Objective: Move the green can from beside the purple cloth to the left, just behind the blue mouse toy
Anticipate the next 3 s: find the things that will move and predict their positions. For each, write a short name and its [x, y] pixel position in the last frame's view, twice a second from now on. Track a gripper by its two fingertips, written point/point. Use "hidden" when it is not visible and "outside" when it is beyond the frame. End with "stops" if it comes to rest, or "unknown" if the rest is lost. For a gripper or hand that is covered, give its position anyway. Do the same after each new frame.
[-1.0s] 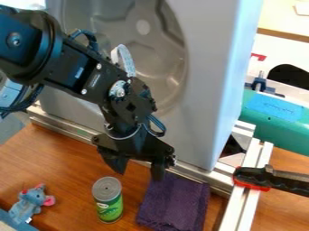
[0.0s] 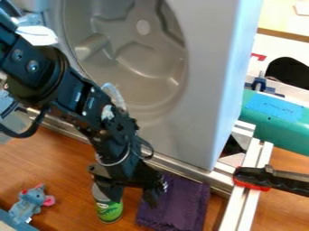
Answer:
green can: [108, 200] [107, 199] [102, 195] [79, 175] [56, 167] [52, 167] [52, 167]
black robot gripper: [117, 203]/[153, 208] [114, 213]/[149, 220] [112, 216]/[142, 224] [89, 188]/[120, 195] [62, 178]/[94, 183] [63, 178]/[95, 184] [107, 206]/[144, 212]

